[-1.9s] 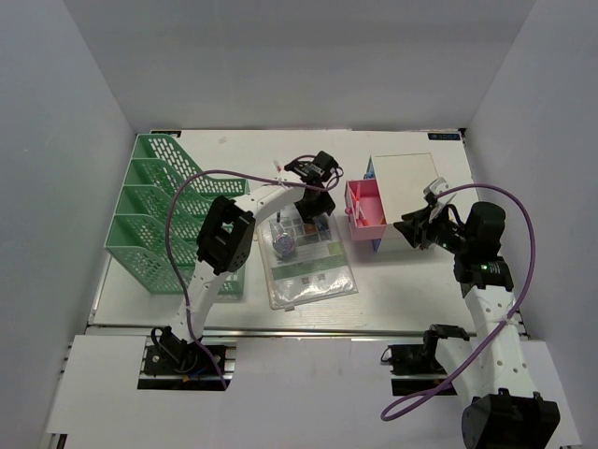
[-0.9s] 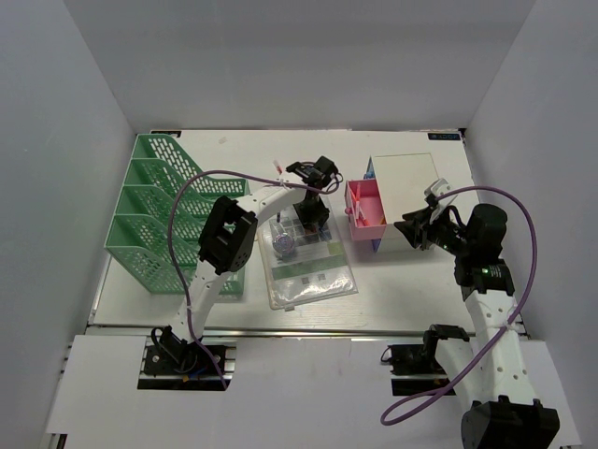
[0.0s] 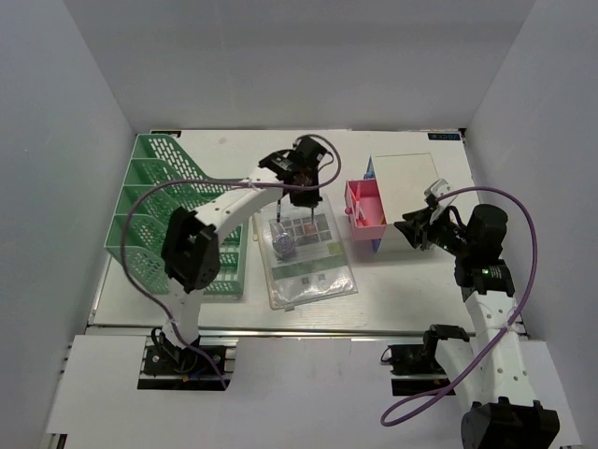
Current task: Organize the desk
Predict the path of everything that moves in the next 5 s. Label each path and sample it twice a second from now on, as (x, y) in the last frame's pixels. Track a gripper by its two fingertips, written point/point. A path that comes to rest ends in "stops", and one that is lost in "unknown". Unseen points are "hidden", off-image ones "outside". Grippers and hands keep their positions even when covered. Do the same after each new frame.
pastel highlighter pen: (312, 203) (347, 187) (356, 192) (359, 201) (361, 200) (365, 203) (366, 208) stops
robot's left gripper: (312, 206)/(314, 206) (347, 183)/(349, 183) (356, 201)/(357, 201) (360, 203)/(361, 202) (361, 201)/(362, 201) (365, 207)/(367, 207) (365, 211)/(369, 210) (367, 199)/(373, 198) (295, 208)/(318, 213) (250, 223)/(275, 234) (244, 215)/(270, 226)
robot's right gripper: (395, 221)/(402, 215) (395, 221)/(402, 215) (396, 221)/(403, 214) (395, 221)/(403, 214) (395, 221)/(402, 214) (395, 221)/(402, 215) (395, 221)/(402, 215) (395, 222)/(402, 215) (384, 231)/(384, 231) (349, 197)/(349, 197) (320, 189)/(320, 189)

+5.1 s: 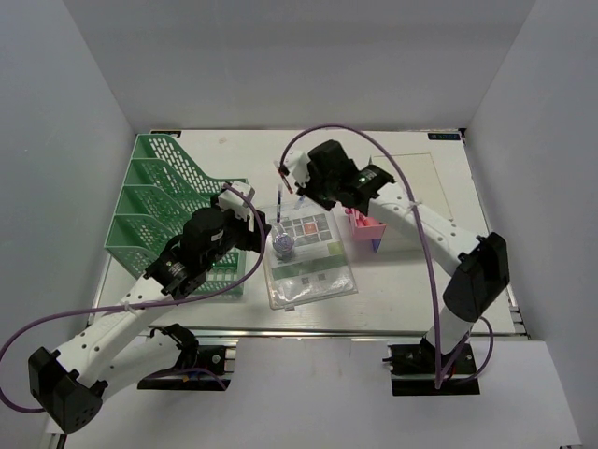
pink drawer: (367, 210) (368, 210) (373, 209) (384, 207) (391, 207) stops
robot's left gripper: (243, 215)/(270, 226) (243, 214)/(269, 225) (242, 214)/(269, 225) (242, 214)/(269, 225) (242, 214)/(269, 225) (268, 224)/(279, 231) (330, 191)/(343, 194) (351, 187)/(363, 181) (360, 180)/(367, 171) (366, 177)/(371, 170) (370, 179)/(374, 172)
robot's right gripper: (317, 196)/(317, 196) (340, 198)/(340, 198) (354, 198)/(354, 198) (372, 198)/(372, 198) (381, 201)/(381, 201) (345, 181)/(345, 181) (383, 202)/(397, 195) (405, 187)/(405, 187) stops

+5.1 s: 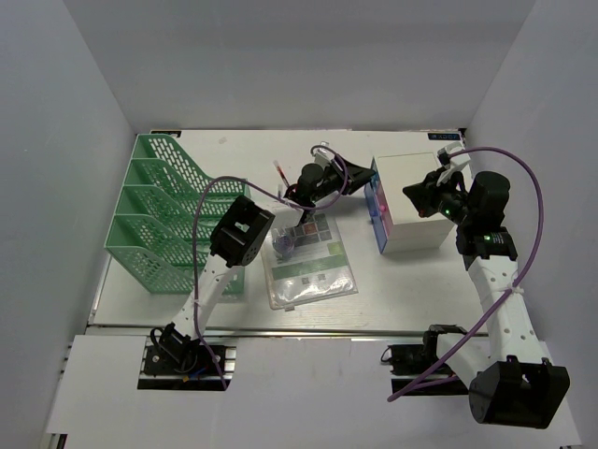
small light blue drawer: (378, 175) (378, 175) (378, 175) (378, 175) (377, 175) (367, 175) (361, 176) stops
robot's left gripper: (371, 178)/(374, 172) (373, 176)/(374, 173) (372, 178)/(375, 173) (373, 180)/(375, 175) (373, 179)/(374, 176) (351, 178)/(352, 175) (339, 180)/(340, 176) (339, 181)/(343, 170) (326, 180)/(333, 173) (270, 190)/(286, 199) (238, 211)/(262, 225)
robot's right gripper: (404, 187)/(404, 187) (404, 188)/(404, 188) (404, 189)/(404, 189) (404, 189)/(404, 189) (405, 189)/(405, 189) (404, 190)/(404, 190) (403, 191)/(405, 190) (391, 201)/(401, 193) (381, 216)/(388, 206) (337, 268)/(339, 241) (294, 252)/(300, 226)

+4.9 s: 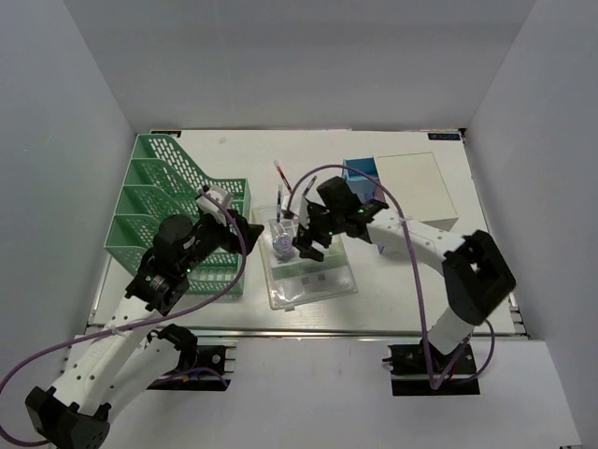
clear tub of paper clips: (283, 245) (283, 245) (282, 238) (300, 206) (343, 156) (358, 156) (359, 166) (359, 171) stops
robot's left gripper: (239, 212)/(263, 226) (230, 208)/(256, 222) (230, 208)/(256, 221) (230, 208)/(255, 221) (231, 210)/(256, 223) (232, 210)/(256, 223) (232, 210)/(257, 223) (232, 210)/(257, 223) (233, 211)/(258, 224) (262, 220)/(264, 221) (297, 198)/(302, 197)
robot's right gripper: (300, 255)/(305, 230) (284, 258)/(291, 234) (277, 249)/(279, 241) (291, 203)/(296, 191) (342, 154)/(352, 144) (354, 156)/(365, 147) (353, 168)/(363, 160) (353, 172)/(365, 162) (350, 167)/(369, 152) (377, 160)/(377, 160) (447, 176)/(447, 176)

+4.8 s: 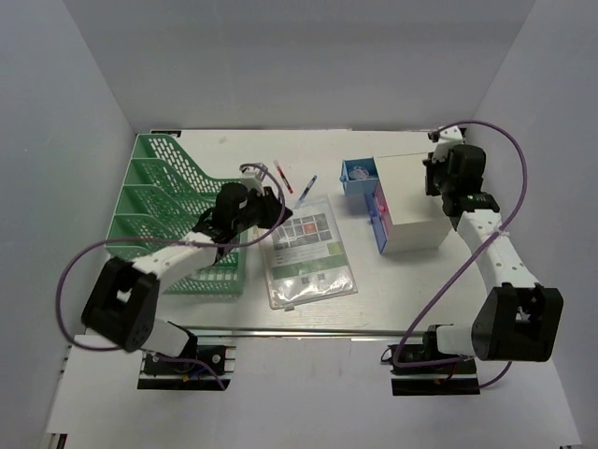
small light blue drawer: (360, 176) (360, 176) (360, 176) (365, 176) (372, 174) stops
robot's left gripper: (288, 212)/(291, 212) (306, 185)/(311, 182) (331, 175)/(335, 172) (344, 179)/(348, 176) (359, 172)/(363, 169) (366, 182)/(370, 179) (339, 176)/(351, 171) (294, 210)/(317, 214) (327, 223)/(336, 222) (351, 214)/(361, 211) (358, 211)/(366, 207)
robot's right gripper: (428, 176)/(428, 176) (464, 175)/(464, 175) (453, 185)/(453, 185) (448, 184)/(448, 184) (435, 191)/(435, 191) (435, 192)/(435, 192) (443, 186)/(464, 183) (408, 204)/(421, 193) (387, 203)/(401, 189) (376, 194)/(392, 182) (377, 192)/(391, 182)

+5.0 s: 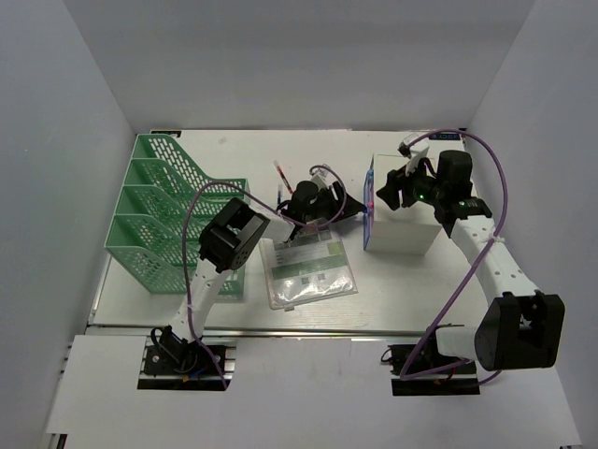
robot's left gripper: (357, 212)/(365, 208) (360, 212)/(366, 207) (364, 211)/(367, 208) (365, 213)/(366, 211) (362, 215)/(363, 213) (354, 215)/(356, 213) (344, 216)/(346, 214) (343, 209)/(352, 202) (328, 182)/(328, 182) (299, 177)/(312, 179) (298, 189)/(305, 190)
robot's right gripper: (377, 192)/(391, 182) (377, 192)/(391, 183) (377, 192)/(390, 183) (377, 194)/(390, 186) (370, 198)/(382, 189) (373, 189)/(386, 180) (378, 186)/(393, 177) (370, 195)/(389, 180) (375, 197)/(375, 197) (379, 194)/(385, 190) (382, 194)/(389, 189)

